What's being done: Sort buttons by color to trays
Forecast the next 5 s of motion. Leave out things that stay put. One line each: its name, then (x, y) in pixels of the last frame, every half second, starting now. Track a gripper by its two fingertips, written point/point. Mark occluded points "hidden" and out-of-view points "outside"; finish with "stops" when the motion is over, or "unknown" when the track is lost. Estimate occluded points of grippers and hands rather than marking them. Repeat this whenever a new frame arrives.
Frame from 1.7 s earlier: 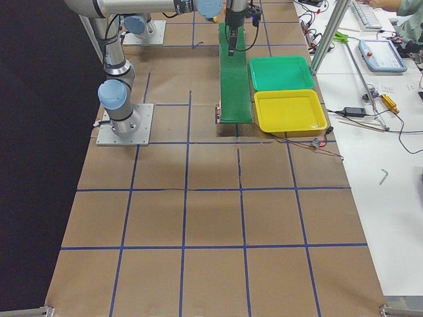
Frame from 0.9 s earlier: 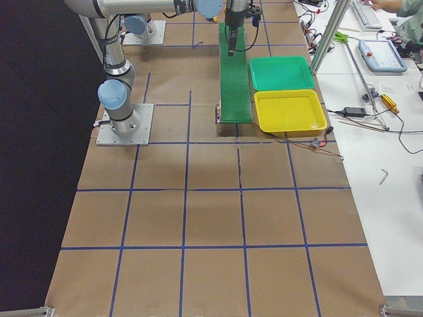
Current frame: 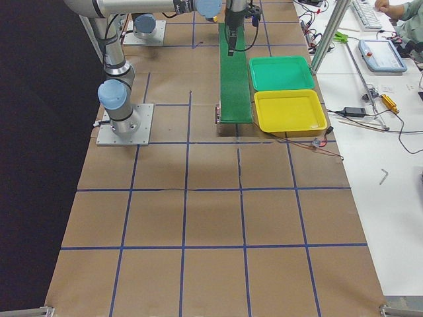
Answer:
robot's left gripper: outside outside/(227, 3) (225, 13)/(226, 19) (225, 19)/(226, 25) (227, 20)/(227, 24) (227, 19)/(228, 22) (230, 12)/(227, 14) (233, 15)/(227, 16) (232, 23)/(226, 23) (232, 27)/(225, 26) (235, 25)/(223, 24)

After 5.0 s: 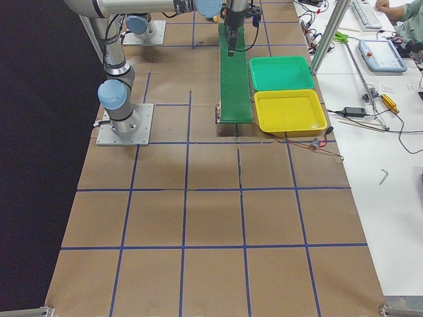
green push button: hidden hidden hidden hidden (233, 55) (233, 60) (233, 65) (234, 71) (234, 76) (234, 82) (235, 87)
robot's left gripper: (235, 25)/(223, 25) (233, 13)/(220, 14) (225, 4)/(216, 7) (215, 10)/(209, 14) (209, 15)/(204, 20) (207, 18)/(205, 20) (213, 8)/(211, 10) (222, 12)/(218, 13) (226, 24)/(221, 25) (230, 30)/(225, 31) (234, 26)/(224, 27)
robot's right gripper: (231, 43)/(230, 56) (231, 43)/(230, 56) (231, 43)/(231, 56) (229, 43)/(233, 56) (226, 45)/(236, 56) (221, 51)/(236, 60) (221, 62)/(238, 68) (225, 63)/(242, 67) (229, 68)/(246, 71) (226, 76)/(243, 79) (228, 87)/(243, 89)

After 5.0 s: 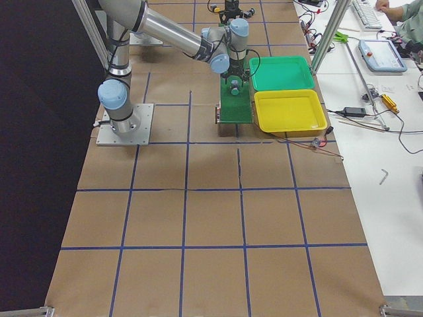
green push button: (235, 87) (242, 87) (249, 87) (257, 85) (265, 82) (271, 81) stops
yellow push button: hidden hidden (232, 46) (232, 52) (232, 57) (233, 63) (233, 69) (233, 75) (233, 80) (233, 86) (237, 94)
yellow push button: (215, 9) (215, 9) (215, 9) (215, 9) (215, 9) (215, 9) hidden hidden hidden (233, 18) hidden
robot's left gripper: (234, 27)/(224, 28) (237, 9)/(224, 11) (233, 0)/(223, 4) (225, 0)/(217, 4) (219, 7)/(210, 9) (214, 10)/(206, 12) (213, 9)/(208, 10) (218, 4)/(213, 5) (230, 9)/(224, 10) (233, 20)/(227, 20) (230, 30)/(224, 30)
robot's right gripper: (227, 86)/(242, 88) (235, 96)/(243, 96) (248, 87)/(255, 87) (265, 74)/(272, 74) (267, 75)/(274, 75) (262, 69)/(276, 70) (253, 66)/(270, 67) (235, 75)/(252, 76) (230, 80)/(247, 81) (228, 84)/(244, 85) (233, 89)/(244, 89)

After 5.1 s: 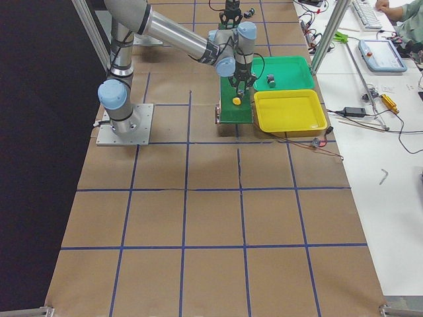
yellow push button: (238, 97) (245, 98) (251, 100) (259, 102) (266, 103) (272, 105) stops
yellow push button: hidden hidden hidden hidden hidden hidden hidden (233, 68) (233, 74) (233, 80) (234, 86)
orange cylinder: hidden hidden (228, 9) (228, 9) (228, 9) (228, 9) hidden hidden hidden hidden (230, 21)
robot's left gripper: (230, 31)/(224, 31) (235, 24)/(224, 24) (233, 5)/(221, 7) (227, 2)/(217, 3) (228, 5)/(216, 5) (231, 8)/(219, 7) (231, 11)/(221, 10) (230, 10)/(223, 10) (230, 6)/(223, 6) (233, 12)/(225, 12) (231, 27)/(224, 27)
robot's right gripper: (237, 92)/(244, 92) (240, 102)/(246, 102) (253, 93)/(260, 93) (271, 94)/(278, 94) (270, 94)/(276, 94) (265, 83)/(282, 82) (250, 70)/(268, 71) (241, 68)/(258, 69) (231, 74)/(248, 75) (226, 78)/(242, 79) (228, 84)/(244, 84)

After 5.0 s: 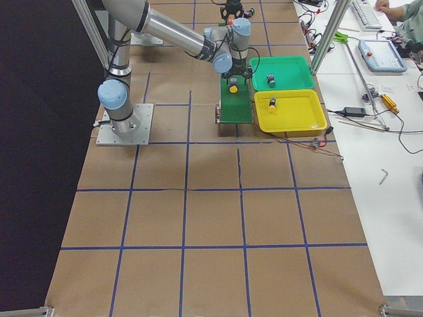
yellow push button: (233, 86) (238, 92) (244, 96) (258, 94) (271, 92) (278, 95) (280, 103) (281, 106) stops
orange cylinder: (230, 20) (229, 27) (228, 32) (228, 36) (229, 40) hidden hidden hidden (230, 64) (230, 69) (230, 76)
robot's left gripper: (231, 26)/(224, 26) (229, 30)/(222, 30) (234, 22)/(221, 22) (233, 7)/(221, 8) outside/(221, 0) outside outside/(225, 2) (234, 3)/(226, 5) (234, 3)/(228, 4) outside (241, 6)/(234, 7)
robot's right gripper: (227, 83)/(244, 84) (234, 97)/(245, 98) (236, 99)/(244, 99) (244, 91)/(252, 91) (271, 94)/(279, 94) (280, 104)/(288, 104) (280, 103)/(292, 103) (277, 85)/(295, 86) (255, 59)/(274, 65) (239, 49)/(249, 61) (225, 49)/(228, 63)

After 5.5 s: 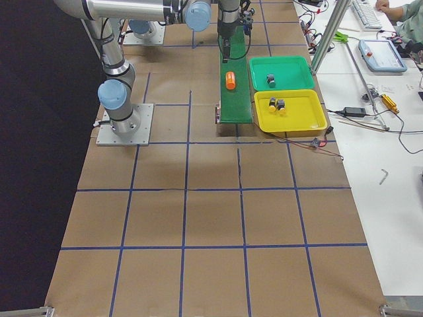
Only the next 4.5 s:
orange cylinder: (230, 81) (230, 87) (231, 94) (231, 101) (231, 109) (231, 124) (231, 145) (231, 149) stops
orange cylinder: hidden hidden hidden (229, 37) (229, 40) (230, 46) (230, 52) (231, 58) (231, 64) (231, 69)
robot's left gripper: (237, 20)/(229, 20) (232, 28)/(224, 28) (235, 27)/(222, 27) (240, 11)/(227, 12) (246, 5)/(233, 4) (251, 8)/(239, 5) (251, 14)/(241, 11) (249, 17)/(241, 15) (247, 14)/(242, 13) (242, 9)/(236, 8)

